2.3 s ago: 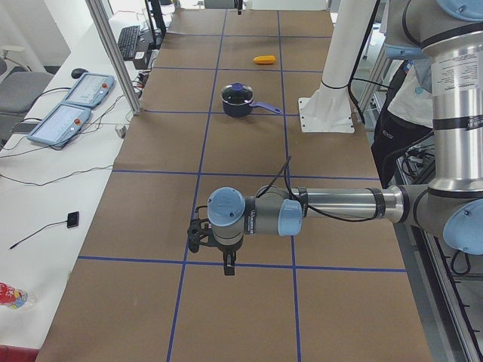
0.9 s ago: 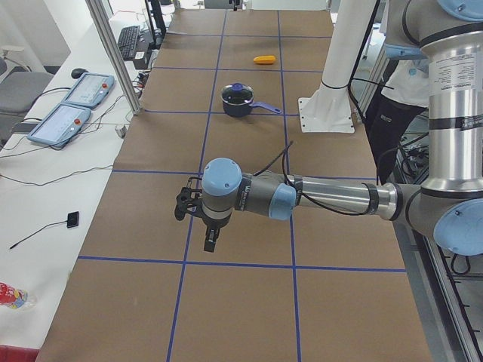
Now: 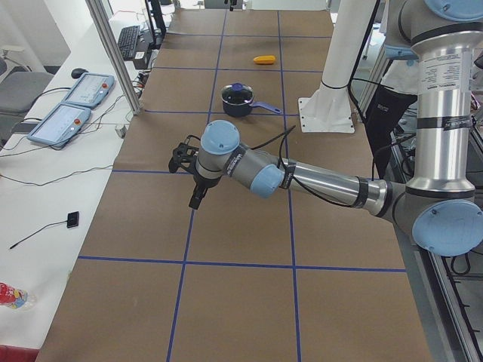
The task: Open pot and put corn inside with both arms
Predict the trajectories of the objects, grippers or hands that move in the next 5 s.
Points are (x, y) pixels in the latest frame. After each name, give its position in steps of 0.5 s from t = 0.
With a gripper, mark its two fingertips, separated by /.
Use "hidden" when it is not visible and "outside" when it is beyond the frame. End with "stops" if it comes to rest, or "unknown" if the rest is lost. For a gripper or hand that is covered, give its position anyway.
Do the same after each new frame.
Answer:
glass lid with blue knob: (237, 94) (237, 94) (237, 94) (237, 94) (237, 94) (237, 94) (237, 94) (238, 97) (239, 104) (240, 111) (240, 147)
robot's left gripper: (195, 203)/(206, 180) (202, 171)/(209, 151) (212, 134)/(215, 117) (222, 105)/(223, 92) (233, 91)/(233, 79) (236, 93)/(237, 82) (236, 94)/(237, 84) (236, 93)/(237, 85) (238, 89)/(238, 81) (239, 107)/(242, 99) (234, 141)/(240, 131)

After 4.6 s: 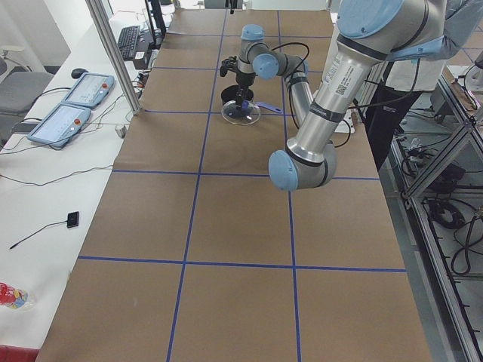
glass lid with blue knob: (241, 112) (240, 155) (244, 196) (247, 226) (246, 228) stops
robot's left gripper: (238, 112)/(242, 104) (233, 149)/(240, 140) (238, 201)/(247, 190) (243, 226)/(252, 213) (241, 229)/(249, 216) (238, 230)/(249, 212) (225, 237)/(236, 217) (209, 255)/(221, 232) (215, 266)/(225, 241) stops
robot's right gripper: (232, 16)/(227, 10) (232, 16)/(227, 10) (232, 16)/(227, 10) (232, 17)/(227, 10) (232, 17)/(227, 10) (232, 17)/(227, 11) (231, 21)/(227, 15) (232, 30)/(229, 25) (239, 44)/(237, 38) (253, 56)/(251, 49) (259, 61)/(256, 53)

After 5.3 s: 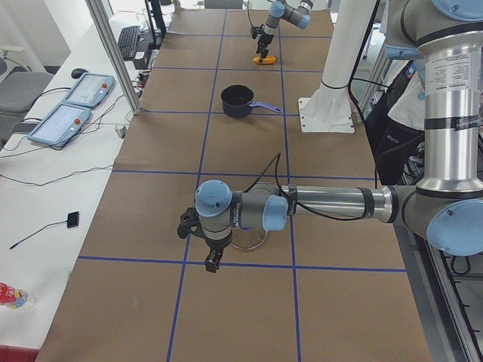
yellow corn cob: (264, 60) (264, 60) (258, 64) (250, 70) (245, 81) (240, 93) (236, 101) stops
robot's left gripper: (216, 267)/(226, 241) (216, 267)/(226, 242) (216, 267)/(226, 242) (218, 269)/(228, 243) (220, 270)/(229, 244) (222, 271)/(231, 245) (222, 272)/(231, 246) (223, 272)/(232, 246) (225, 272)/(233, 245) (227, 264)/(233, 237) (225, 268)/(232, 241)
robot's right gripper: (260, 63)/(257, 55) (262, 65)/(260, 59) (260, 65)/(259, 61) (246, 75)/(245, 71) (234, 83)/(233, 78) (228, 96)/(228, 91) (231, 101)/(232, 92) (224, 93)/(224, 83) (207, 64)/(205, 54) (208, 37)/(204, 29) (226, 15)/(222, 8)

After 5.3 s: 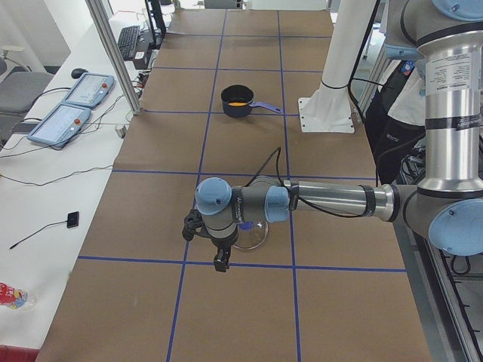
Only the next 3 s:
robot's left gripper: (226, 267)/(233, 240) (228, 267)/(235, 241) (228, 267)/(236, 240) (230, 267)/(237, 241) (233, 269)/(239, 242) stops

